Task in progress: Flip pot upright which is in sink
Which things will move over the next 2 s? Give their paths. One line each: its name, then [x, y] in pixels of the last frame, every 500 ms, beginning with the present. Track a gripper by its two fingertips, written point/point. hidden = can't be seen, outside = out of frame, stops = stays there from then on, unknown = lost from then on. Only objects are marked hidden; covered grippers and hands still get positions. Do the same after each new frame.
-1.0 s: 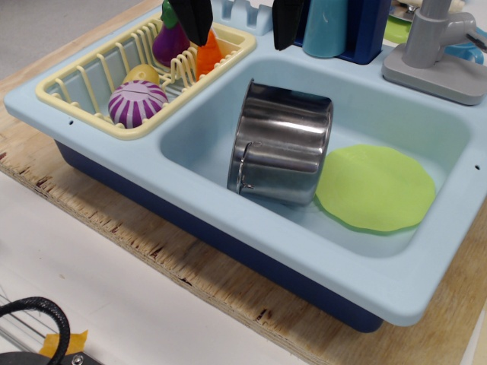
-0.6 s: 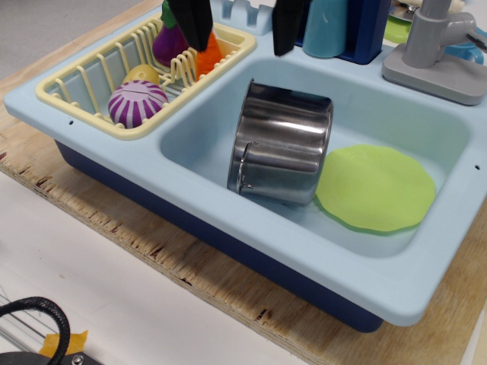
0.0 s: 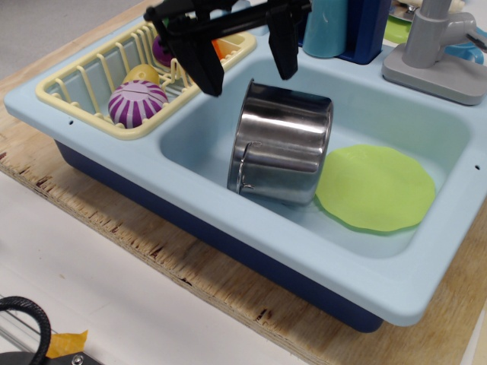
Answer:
stainless steel pot: [281, 144] [281, 145] [283, 146] [292, 141] [289, 126]
purple toy eggplant: [170, 40] [170, 40] [170, 40] [164, 48] [152, 62]
black robot gripper: [216, 96]/[287, 79] [229, 131]/[293, 107] [246, 137]/[299, 119] [288, 128]/[319, 121] [320, 122]/[337, 126]

